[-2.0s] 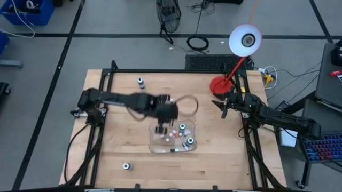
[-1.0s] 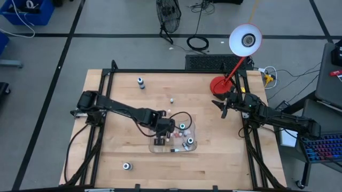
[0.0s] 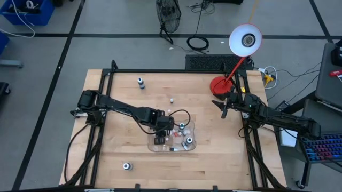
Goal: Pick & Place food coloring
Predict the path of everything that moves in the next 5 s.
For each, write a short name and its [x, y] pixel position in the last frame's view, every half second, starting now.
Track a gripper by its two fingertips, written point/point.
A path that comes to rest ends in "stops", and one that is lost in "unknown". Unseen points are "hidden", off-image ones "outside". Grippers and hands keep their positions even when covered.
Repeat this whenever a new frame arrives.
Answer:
robot's left gripper: [166, 128]/[166, 133] [168, 117]/[168, 122] [166, 100]/[169, 104] [167, 104]/[171, 112] [166, 103]/[170, 111] [167, 104]/[170, 112] [167, 107]/[169, 113] [168, 109]/[169, 111] [165, 106]/[165, 108] [155, 124]/[155, 127] [157, 131]/[158, 133]

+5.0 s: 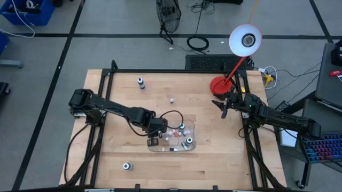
robot's left gripper: [157, 131]/[158, 133] [159, 131]/[159, 133] [159, 129]/[160, 135] [159, 127]/[160, 134] [170, 100]/[171, 107] [170, 98]/[171, 104] [171, 97]/[171, 103] [174, 98]/[173, 104] stops

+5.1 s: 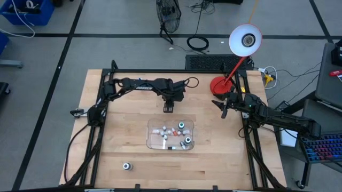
robot's left gripper: [172, 100]/[172, 104] [172, 100]/[172, 102] [167, 118]/[166, 120] [168, 140]/[167, 142] [172, 140]/[171, 142] [172, 138]/[172, 141] [174, 137]/[171, 143] [163, 117]/[162, 124] [139, 78]/[144, 83] [137, 75]/[145, 80] [139, 80]/[146, 85]

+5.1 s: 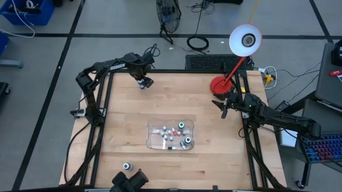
large blue food coloring bottle: [141, 83] [141, 83] [141, 83] hidden hidden hidden hidden [154, 125] stops
robot's left gripper: [139, 79]/[145, 85] [138, 79]/[143, 84] [139, 81]/[142, 84] [144, 98]/[146, 103] [152, 123]/[153, 128] [154, 121]/[155, 126] [154, 122]/[154, 127] [153, 118]/[155, 129] [135, 133]/[137, 148] [130, 156]/[128, 172] [129, 158]/[126, 173]

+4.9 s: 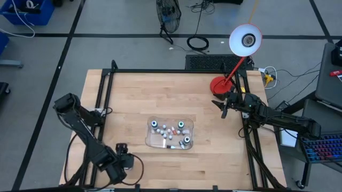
robot's left gripper: [128, 157]/[125, 173] [130, 158]/[127, 173] [130, 159]/[127, 171] [130, 160]/[129, 169] [134, 159]/[133, 165] [155, 157]/[153, 163] [160, 131]/[159, 137] [157, 136]/[156, 141] [158, 134]/[156, 143] [149, 124]/[145, 139] [149, 116]/[142, 133]

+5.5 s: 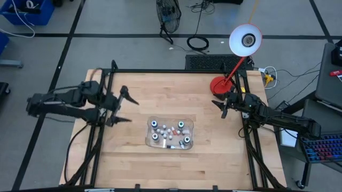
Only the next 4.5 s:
robot's left gripper: [140, 105]/[133, 121] [131, 96]/[128, 111] [135, 101]/[132, 115] [133, 95]/[132, 109] [134, 97]/[133, 111] [137, 99]/[137, 112] stops

